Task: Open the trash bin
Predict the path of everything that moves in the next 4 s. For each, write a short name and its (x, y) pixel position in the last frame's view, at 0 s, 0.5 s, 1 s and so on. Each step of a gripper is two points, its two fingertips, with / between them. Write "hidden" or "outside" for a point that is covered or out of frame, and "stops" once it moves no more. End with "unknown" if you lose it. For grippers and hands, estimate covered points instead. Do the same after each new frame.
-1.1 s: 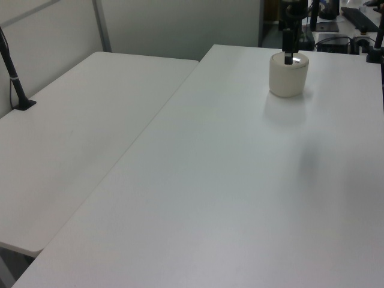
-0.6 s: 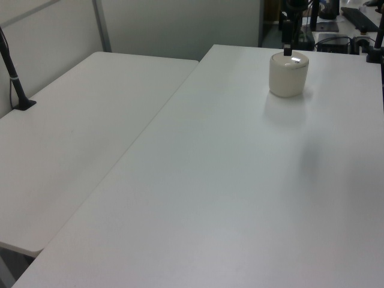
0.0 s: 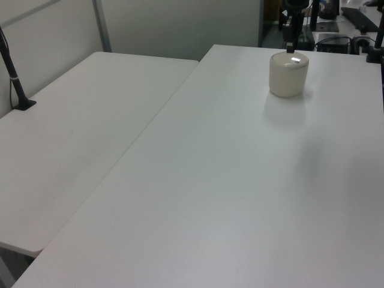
black robot gripper: (290, 52)/(291, 44) (293, 40)/(289, 38) (291, 43)/(288, 42) (287, 58)/(285, 57) (287, 61)/(285, 60) (287, 61)/(285, 60) (287, 61)/(285, 60) (286, 58)/(286, 55) (285, 51)/(294, 43)

